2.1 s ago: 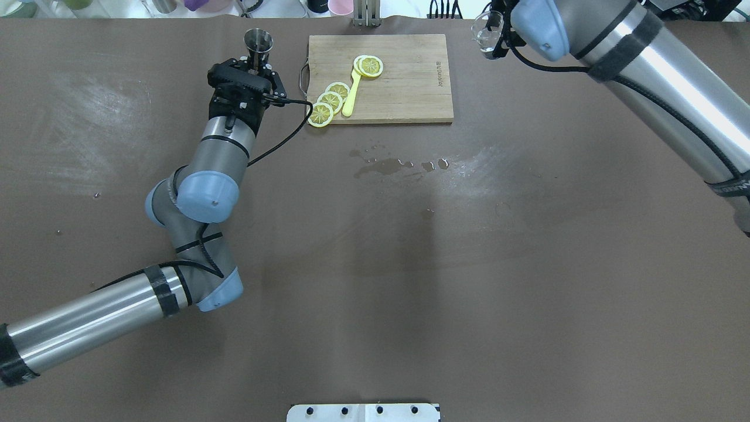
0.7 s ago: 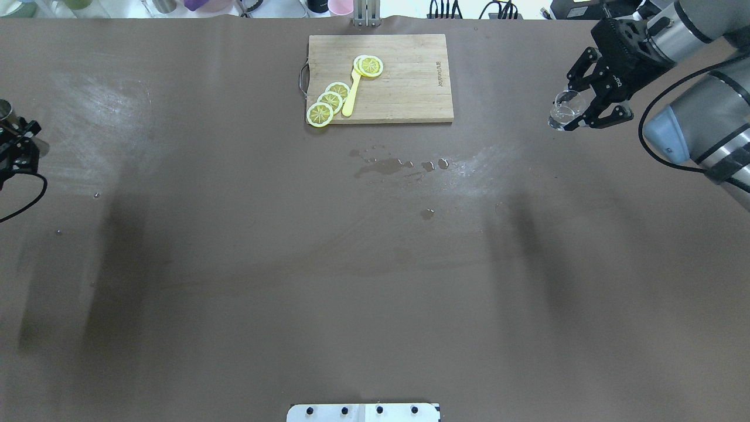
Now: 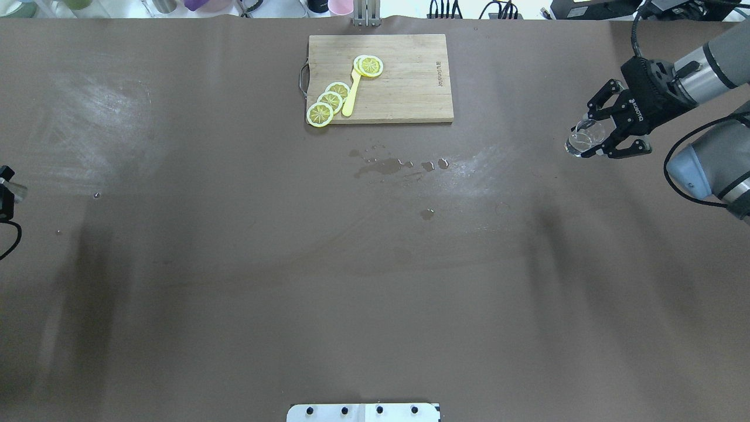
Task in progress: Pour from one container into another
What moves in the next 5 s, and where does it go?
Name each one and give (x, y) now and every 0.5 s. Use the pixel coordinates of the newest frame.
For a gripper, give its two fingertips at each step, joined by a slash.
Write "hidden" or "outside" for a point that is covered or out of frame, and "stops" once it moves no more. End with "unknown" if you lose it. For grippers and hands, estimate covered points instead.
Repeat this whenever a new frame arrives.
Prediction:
steel jigger: (8, 188) (7, 210) (6, 240) (10, 247) (14, 249) (17, 250) stops
small clear glass cup: (584, 140) (578, 155) (567, 167) (557, 176) (548, 185) (543, 193) (547, 200) (551, 206) stops
robot's left gripper: outside/(7, 170) outside/(3, 192) outside outside/(5, 232) (3, 235)/(13, 234) (18, 235)/(28, 235) (17, 236)/(32, 235) outside/(44, 240) outside/(37, 235) outside/(26, 232) outside/(8, 230)
robot's right gripper: (581, 155)/(573, 134) (576, 171)/(568, 150) (565, 180)/(559, 159) (549, 192)/(544, 171) (541, 197)/(537, 177) (539, 203)/(535, 183) (546, 212)/(541, 192) (550, 217)/(546, 197) (552, 219)/(548, 199) (548, 218)/(544, 198) (553, 227)/(545, 189)

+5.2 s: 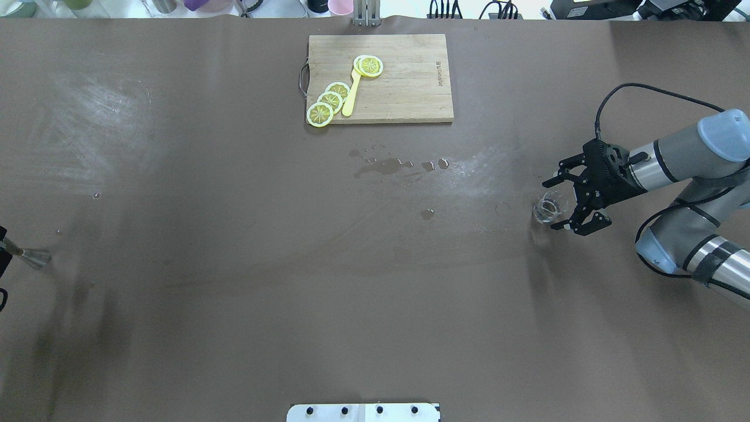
robot's left gripper: outside outside/(9, 225) (16, 223)/(74, 225) (70, 209)/(126, 215) (87, 160)/(140, 172) (75, 107)/(124, 114) (1, 92)/(50, 90) outside outside outside outside
robot's right gripper: (551, 226)/(543, 188) (542, 221)/(535, 182) (541, 176)/(541, 136) (552, 103)/(570, 66) (604, 63)/(637, 35) (681, 66)/(730, 46) outside outside outside outside outside

